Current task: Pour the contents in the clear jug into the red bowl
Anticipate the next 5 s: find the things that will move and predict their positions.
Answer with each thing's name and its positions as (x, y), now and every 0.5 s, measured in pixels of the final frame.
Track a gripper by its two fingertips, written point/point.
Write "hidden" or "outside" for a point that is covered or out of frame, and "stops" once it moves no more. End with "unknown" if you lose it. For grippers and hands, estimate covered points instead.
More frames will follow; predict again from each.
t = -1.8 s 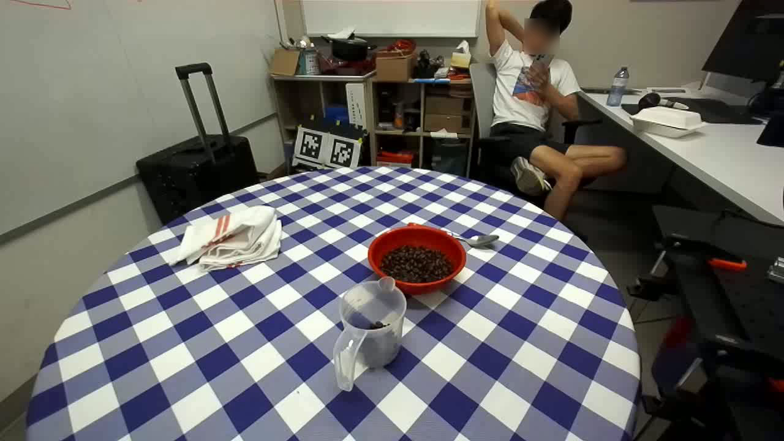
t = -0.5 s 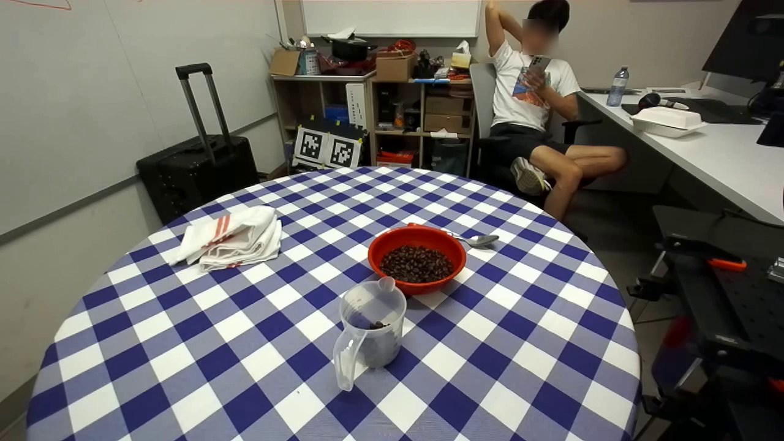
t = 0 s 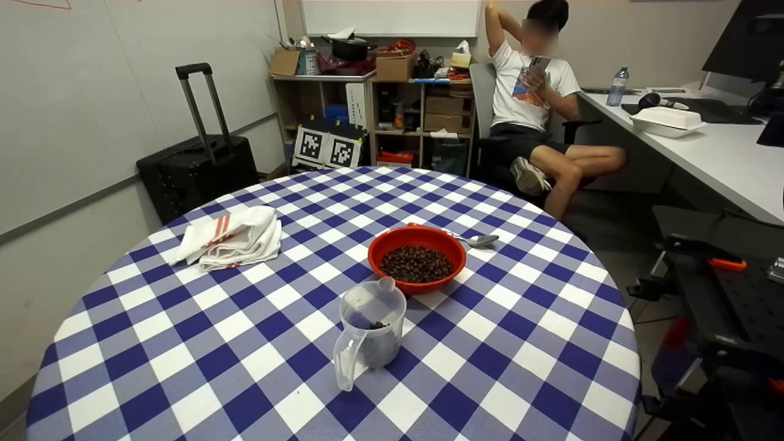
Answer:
clear plastic jug: (370, 328) (370, 328) (370, 328) (370, 328) (370, 328) (370, 328) (370, 328) (370, 328) (370, 328) (370, 326) (352, 318)
gripper: outside (406, 14)/(448, 33) (295, 122)/(335, 150) (278, 204)/(323, 238) (276, 248)/(326, 281) (281, 287)/(337, 321) (309, 337)/(367, 372) (325, 346)/(381, 378) (333, 341)/(378, 366) (343, 345)/(359, 354) (322, 338)/(338, 347)

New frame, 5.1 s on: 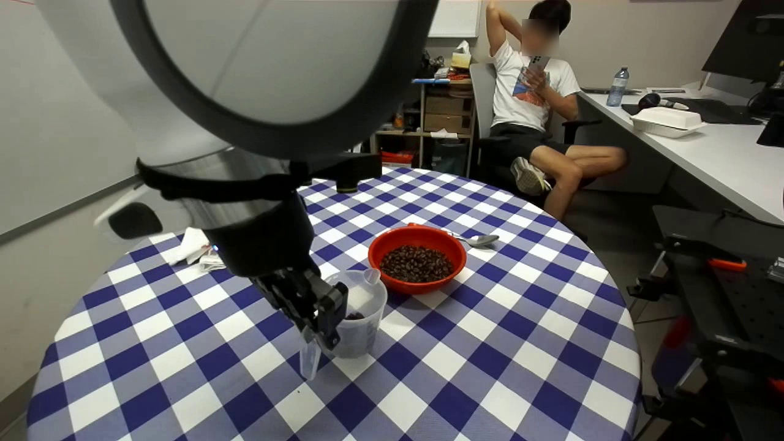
clear plastic jug: (348, 317) (328, 281) (341, 247) (363, 227) (377, 209) (397, 199) (416, 189) (404, 194) (402, 195) (408, 199) (415, 188)
gripper: (316, 336)/(332, 344) (293, 285)/(309, 292) (306, 241)/(321, 244) (332, 208)/(345, 210) (353, 184)/(364, 184) (404, 185)/(422, 182) (404, 168)/(426, 163) (391, 171)/(413, 167) (391, 171)/(413, 167) (397, 179)/(417, 174) (404, 161)/(424, 155)

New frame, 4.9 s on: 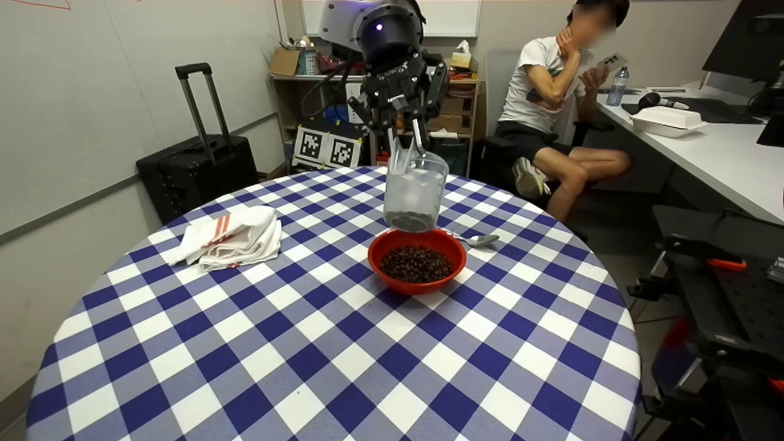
clear plastic jug: (415, 189) (416, 183) (410, 186) (404, 179) (400, 166) (395, 152) (391, 142) (384, 129) (385, 114) (383, 104) (368, 116)
gripper: (404, 164)/(424, 157) (406, 153)/(426, 145) (399, 156)/(419, 147) (393, 148)/(412, 140) (392, 135)/(412, 127) (389, 118)/(409, 111) (384, 110)/(404, 102) (377, 96)/(398, 89) (379, 87)/(400, 80) (381, 71)/(402, 65) (362, 90)/(381, 83)

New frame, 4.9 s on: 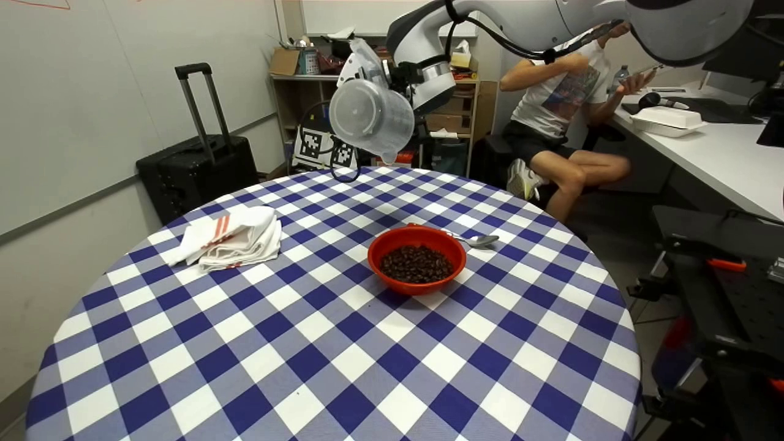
clear plastic jug: (371, 114) (350, 130) (334, 147) (348, 162) (361, 177) (382, 177) (403, 172) (409, 178) (410, 187) (411, 193) (412, 196)
gripper: (367, 85)/(386, 78) (330, 98)/(348, 91) (322, 123)/(337, 118) (331, 165)/(342, 163) (349, 170)/(358, 171) (370, 173)/(378, 175) (393, 171)/(400, 172) (397, 178)/(404, 178) (395, 189)/(402, 189) (394, 196)/(402, 196) (385, 194)/(404, 195)

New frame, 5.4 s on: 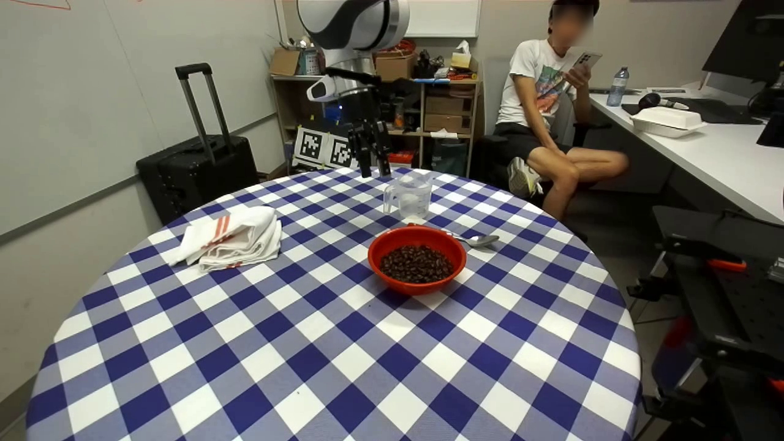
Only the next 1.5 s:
gripper: (370, 178)/(388, 179) (358, 145)/(365, 147) (371, 125)/(376, 126) (383, 113)/(385, 113)

